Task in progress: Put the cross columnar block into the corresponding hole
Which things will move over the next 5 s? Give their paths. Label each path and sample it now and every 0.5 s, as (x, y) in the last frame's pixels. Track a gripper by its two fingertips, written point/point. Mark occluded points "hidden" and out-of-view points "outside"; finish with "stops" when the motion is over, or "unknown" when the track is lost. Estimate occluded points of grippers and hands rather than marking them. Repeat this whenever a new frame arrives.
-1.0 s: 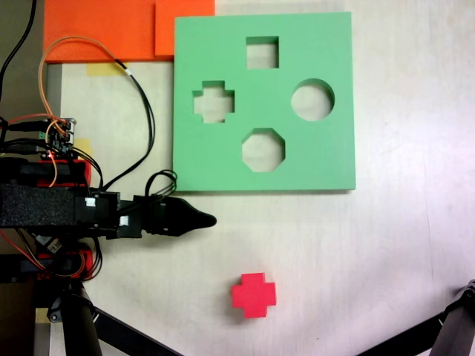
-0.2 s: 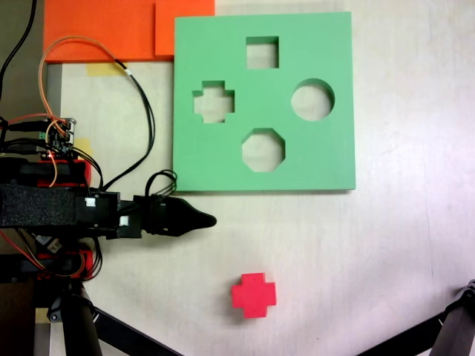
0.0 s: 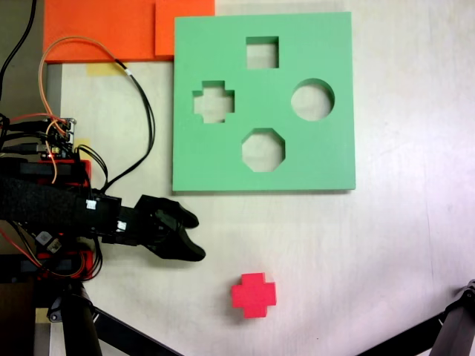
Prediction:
red cross-shaped block: (254, 295) (254, 295) (254, 295) (254, 295) (254, 295) (254, 293) (246, 240) (234, 189) (221, 141) (209, 93) (210, 95)
black robot gripper: (197, 222)/(203, 255) (188, 235)/(187, 280) (214, 248)/(213, 301) (243, 265)/(241, 329) (255, 272)/(254, 329) (255, 273)/(255, 315) (243, 218)/(240, 261) (232, 166)/(226, 209) (221, 118)/(213, 160) (210, 70)/(200, 111) (214, 74)/(217, 124)

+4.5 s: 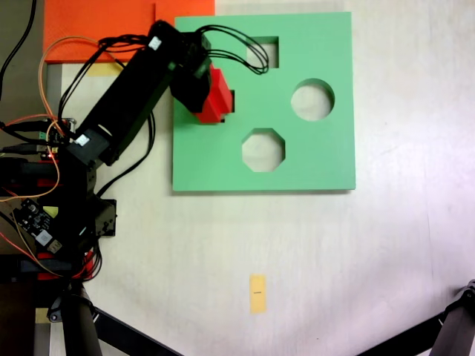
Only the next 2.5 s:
black robot gripper: (210, 70)/(200, 111) (214, 74)/(217, 124) (217, 78)/(234, 137) (221, 82)/(251, 151) (221, 140)/(239, 181) (222, 198)/(227, 211)

